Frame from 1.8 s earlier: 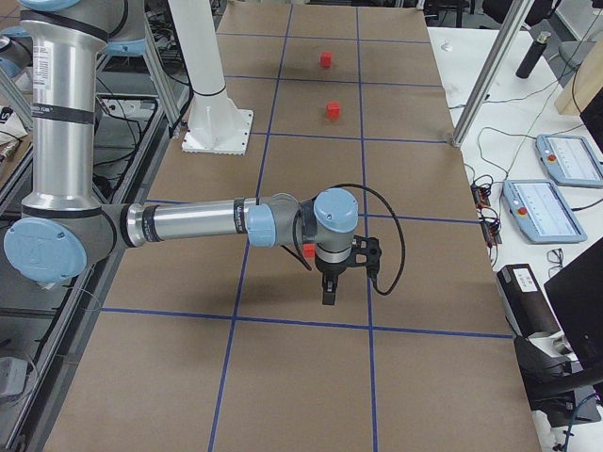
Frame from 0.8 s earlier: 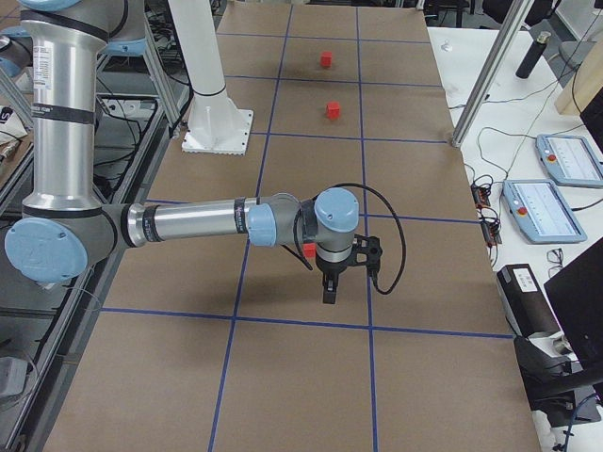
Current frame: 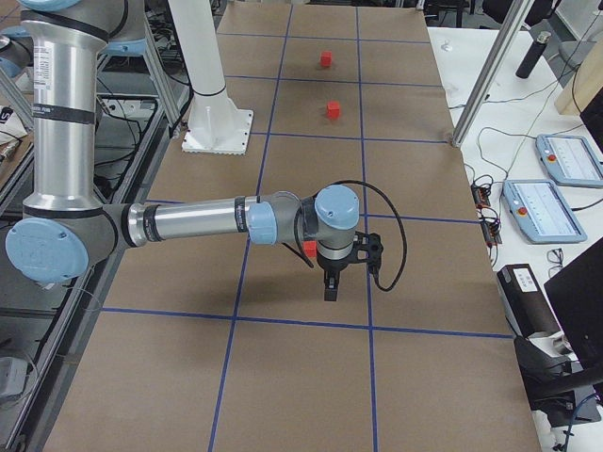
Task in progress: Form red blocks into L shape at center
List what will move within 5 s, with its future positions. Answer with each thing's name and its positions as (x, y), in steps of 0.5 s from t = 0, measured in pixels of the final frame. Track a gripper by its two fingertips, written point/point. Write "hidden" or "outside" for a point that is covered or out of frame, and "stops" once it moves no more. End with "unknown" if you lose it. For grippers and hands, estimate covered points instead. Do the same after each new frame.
robot's left gripper: outside/(359, 2) (357, 17)/(357, 25) (340, 53)/(343, 63) (328, 83)/(332, 95) (329, 92)/(332, 105) (332, 97)/(335, 110) (334, 102)/(337, 114) (334, 104)/(337, 115) (335, 102)/(336, 107) (337, 100)/(337, 101) (336, 94)/(338, 105)

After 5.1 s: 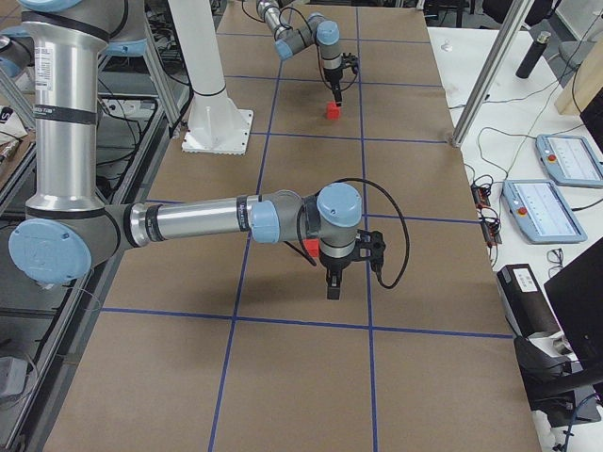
red cube: (333, 110) (332, 111) (332, 111) (339, 107) (347, 106) (353, 117) (354, 126) (355, 131) (355, 132) stops
robot's left gripper: (335, 94)/(338, 106) (333, 99)/(336, 112) (331, 103)/(334, 115) (335, 101)/(337, 109) (346, 102)/(349, 110) (355, 115)/(356, 124) (354, 121)/(355, 130) (355, 124)/(356, 133) (355, 125)/(355, 134) stops

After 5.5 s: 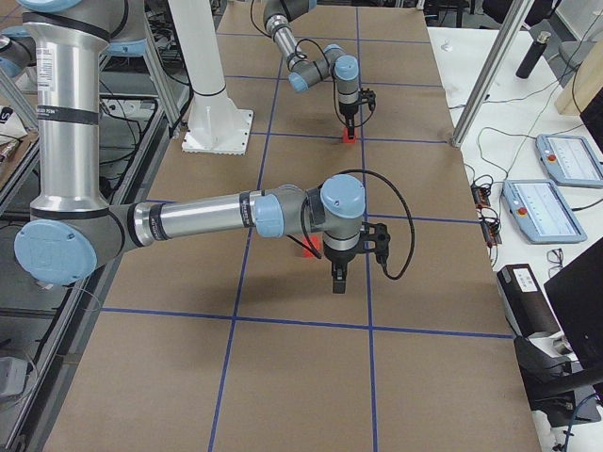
red cube: (311, 247) (311, 247) (311, 247) (311, 247) (311, 247) (311, 247) (311, 247) (311, 246) (314, 242) (318, 198) (322, 154)
robot's left gripper: (349, 128)/(350, 139) (353, 121)/(355, 135) (365, 100)/(368, 114) (371, 93)/(375, 106) (374, 90)/(379, 103) (375, 90)/(379, 103) (375, 89)/(379, 102) (375, 89)/(379, 102) (373, 85)/(377, 98) (365, 60)/(364, 72) (361, 35)/(358, 46)
robot's right gripper: (340, 256)/(339, 287) (348, 246)/(350, 276) (341, 230)/(344, 260) (324, 230)/(331, 257) (311, 226)/(318, 250) (308, 230)/(314, 253) (307, 234)/(313, 257) (306, 236)/(311, 257) (311, 236)/(314, 249) (325, 202)/(329, 214) (325, 151)/(327, 161)

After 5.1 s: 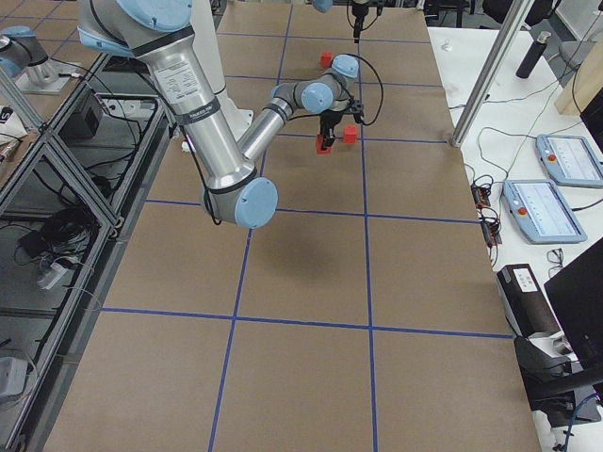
red cube: (323, 144) (320, 130) (323, 129) (326, 128) (330, 128) (333, 128) (336, 129) (338, 129) stops
robot's right gripper: (322, 142)/(324, 153) (318, 126)/(320, 135) (319, 118)/(319, 127) (325, 123)/(325, 132) (328, 124)/(329, 132) (332, 125)/(333, 134) (335, 127)/(336, 135) stops

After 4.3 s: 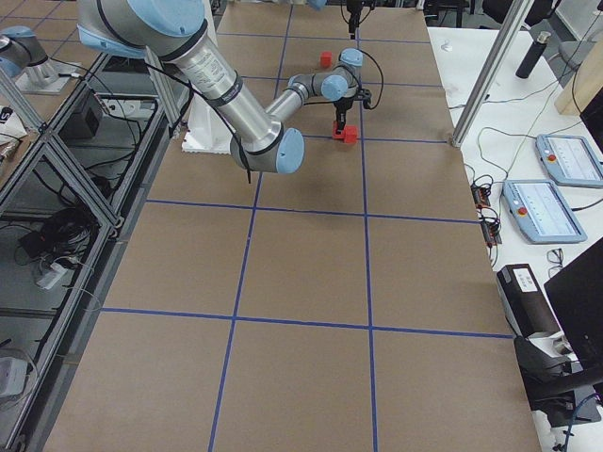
robot's left gripper: (357, 28)/(353, 39) (357, 28)/(353, 39) (357, 28)/(353, 39) (357, 28)/(353, 39) (357, 28)/(353, 39) (357, 28)/(353, 39) (352, 26)/(350, 37) (343, 36)/(341, 46) (335, 44)/(333, 54) (332, 48)/(329, 58) (330, 50)/(327, 60)
robot's right gripper: (338, 126)/(338, 134) (338, 127)/(339, 136) (338, 128)/(339, 136) (339, 129)/(340, 138) (340, 128)/(340, 138) (343, 123)/(344, 137) (357, 112)/(358, 128) (365, 114)/(364, 130) (366, 125)/(365, 141) (365, 129)/(365, 145) (365, 130)/(365, 147)

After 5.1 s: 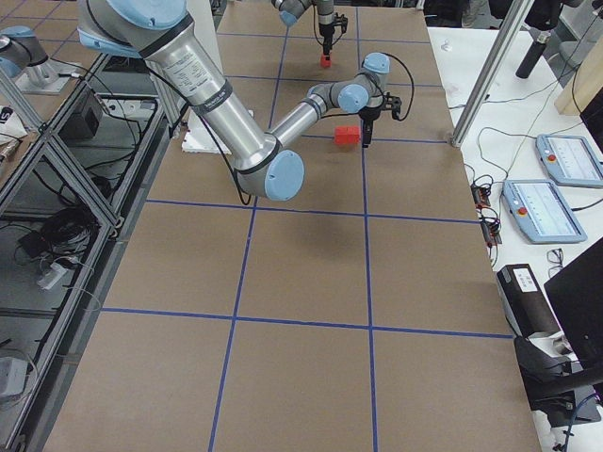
robot's left gripper: (330, 50)/(327, 60) (328, 51)/(326, 61) (327, 54)/(325, 62) (327, 56)/(325, 62) (327, 57)/(325, 63) (328, 57)/(326, 64) (329, 58)/(327, 65) (329, 59)/(327, 66) (331, 60)/(329, 67) (333, 61)/(331, 67) (340, 62)/(339, 69)

